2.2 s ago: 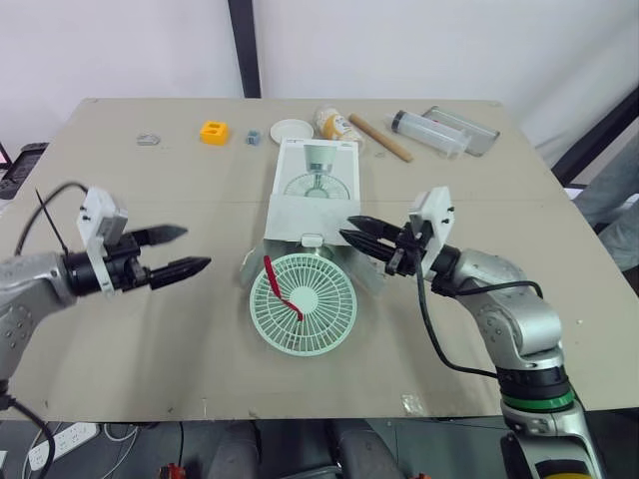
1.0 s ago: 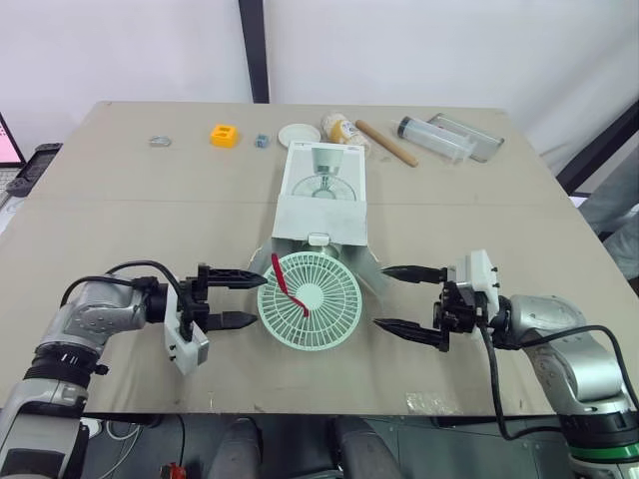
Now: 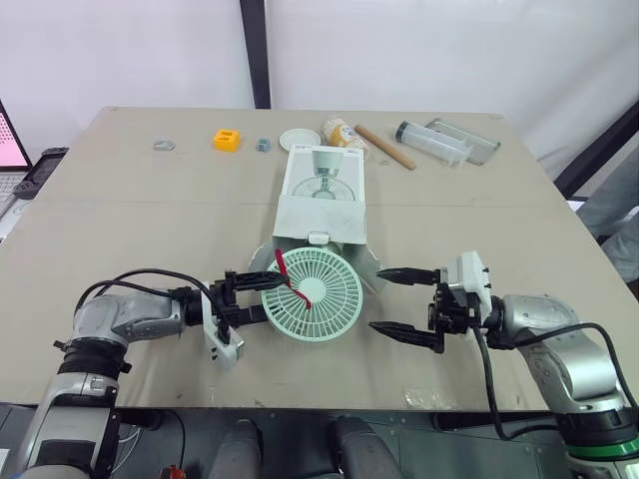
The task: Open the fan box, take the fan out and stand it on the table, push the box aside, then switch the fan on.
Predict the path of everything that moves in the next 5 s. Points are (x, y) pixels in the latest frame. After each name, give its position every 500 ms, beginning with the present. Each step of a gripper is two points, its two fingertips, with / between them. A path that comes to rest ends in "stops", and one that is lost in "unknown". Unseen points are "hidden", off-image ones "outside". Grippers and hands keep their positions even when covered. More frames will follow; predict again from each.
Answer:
mint green desk fan: (315, 278) (314, 275) (311, 267) (301, 252) (285, 239) (230, 224) (170, 204) (156, 187) (163, 183) (170, 180) (169, 176)
left gripper: (290, 278)/(283, 310) (290, 274)/(283, 302) (287, 256)/(283, 285) (271, 230)/(276, 262) (249, 223)/(258, 248) (192, 211)/(206, 230) (133, 195)/(151, 207) (120, 181)/(141, 188) (128, 176)/(150, 182) (137, 171)/(160, 176) (149, 186)/(178, 193)
right gripper: (375, 273)/(368, 323) (377, 270)/(368, 320) (380, 263)/(369, 312) (383, 254)/(369, 300) (381, 246)/(364, 289) (371, 240)/(354, 284) (361, 238)/(345, 283) (360, 234)/(343, 279) (363, 223)/(343, 267) (365, 213)/(343, 255) (365, 213)/(344, 255)

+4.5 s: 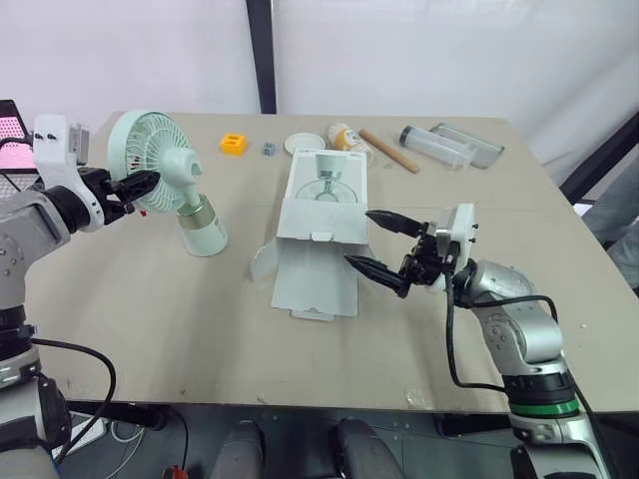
mint green desk fan: (170, 180) (169, 176) (167, 176) (164, 177) (161, 178) stops
white cardboard fan box: (321, 215) (321, 215) (321, 215) (319, 215) (319, 215) (319, 215) (318, 215) (318, 217) (332, 223) (376, 225) (436, 223)
left gripper: (137, 171)/(160, 176) (149, 186)/(178, 193) (157, 202)/(191, 212) (158, 217)/(194, 229) (167, 243)/(200, 259) (222, 247)/(251, 275) (264, 254)/(287, 292) (282, 260)/(303, 301) (288, 263)/(307, 305) (297, 263)/(314, 308) (309, 262)/(324, 308)
right gripper: (365, 213)/(343, 255) (365, 213)/(344, 255) (365, 215)/(344, 257) (363, 218)/(343, 260) (361, 225)/(341, 266) (366, 227)/(342, 262) (371, 237)/(342, 257) (370, 245)/(357, 250) (388, 246)/(382, 249) (426, 248)/(421, 250) (474, 250)/(468, 252)

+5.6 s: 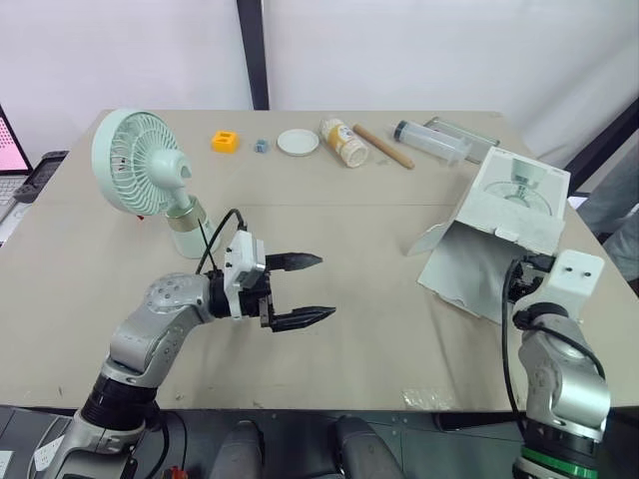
mint green desk fan: (157, 179) (157, 179) (157, 179) (157, 179) (157, 179) (157, 179) (157, 179) (157, 179) (157, 179) (160, 179) (177, 179)
left gripper: (323, 259)/(335, 309) (303, 255)/(321, 299) (284, 251)/(307, 288) (265, 247)/(293, 277) (197, 230)/(233, 250) (129, 212)/(174, 222) (105, 186)/(157, 191) (113, 180)/(165, 184) (114, 183)/(166, 186) (118, 183)/(161, 184) (137, 183)/(172, 184)
right gripper: (531, 253)/(525, 254) (479, 253)/(470, 268) (427, 252)/(415, 281) (375, 251)/(359, 294) (368, 246)/(352, 288) (361, 240)/(345, 283) (359, 239)/(343, 283) (359, 242)/(343, 284) (360, 244)/(344, 287) (360, 246)/(344, 289) (357, 240)/(340, 282)

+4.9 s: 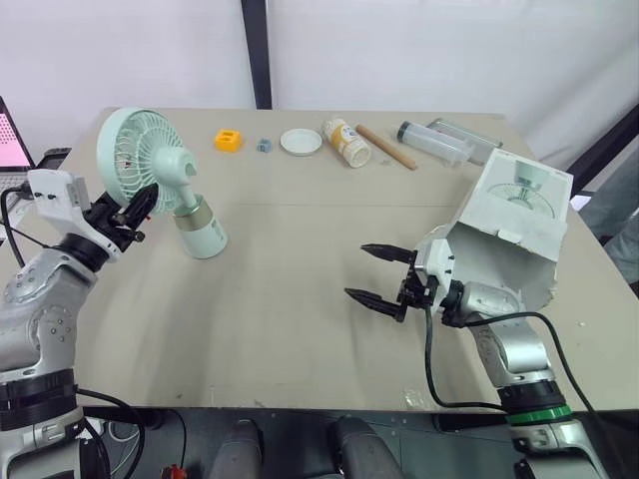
mint green desk fan: (162, 180) (240, 183) (308, 200) (313, 201) (315, 202) (315, 202) (316, 202) (316, 202) (315, 201) (317, 206) (306, 245)
left gripper: (122, 184)/(157, 184) (200, 184)/(234, 189) (269, 200)/(301, 210) (274, 200)/(307, 211) (277, 200)/(310, 212) (277, 200)/(310, 212) (278, 199)/(311, 211) (278, 199)/(312, 211) (277, 193)/(317, 219) (237, 203)/(262, 234) (254, 250)/(262, 270)
right gripper: (360, 246)/(344, 289) (347, 217)/(323, 254) (345, 207)/(310, 233) (342, 210)/(310, 233) (342, 215)/(312, 235) (339, 219)/(317, 232) (335, 221)/(320, 230) (333, 223)/(321, 230) (332, 222)/(319, 229) (333, 225)/(323, 234) (320, 259)/(313, 271)

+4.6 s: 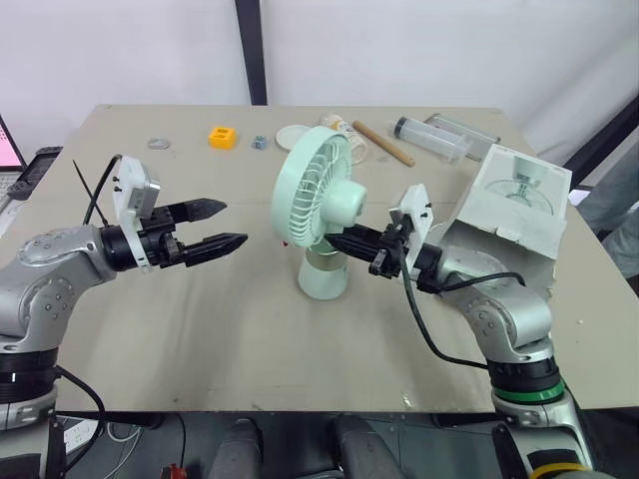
mint green desk fan: (318, 208) (303, 255) (302, 271) (304, 278) (305, 278) (306, 278) (306, 278) (307, 278) (310, 258) (312, 216) (312, 197)
left gripper: (227, 206)/(248, 237) (261, 261)/(266, 278) (277, 290)/(278, 300) (289, 311)/(289, 317) (293, 311)/(293, 317) (294, 311)/(294, 317) (294, 311)/(294, 317) (288, 304)/(289, 310) (275, 292)/(276, 297) (266, 283)/(268, 287) (260, 267)/(262, 271)
right gripper: (333, 226)/(324, 236) (316, 267)/(310, 280) (312, 280)/(308, 295) (312, 285)/(309, 301) (313, 285)/(310, 301) (313, 285)/(310, 301) (314, 286)/(311, 302) (315, 286)/(312, 302) (319, 269)/(316, 284) (323, 228)/(319, 241) (321, 209)/(318, 222)

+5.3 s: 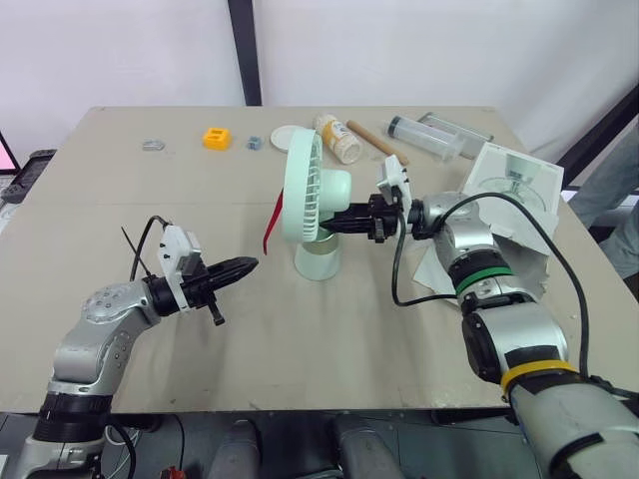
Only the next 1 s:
left gripper: (257, 259)/(258, 263) (256, 256)/(257, 260) (244, 255)/(266, 273)
right gripper: (323, 212)/(319, 225) (337, 195)/(334, 235) (365, 260)/(342, 292)

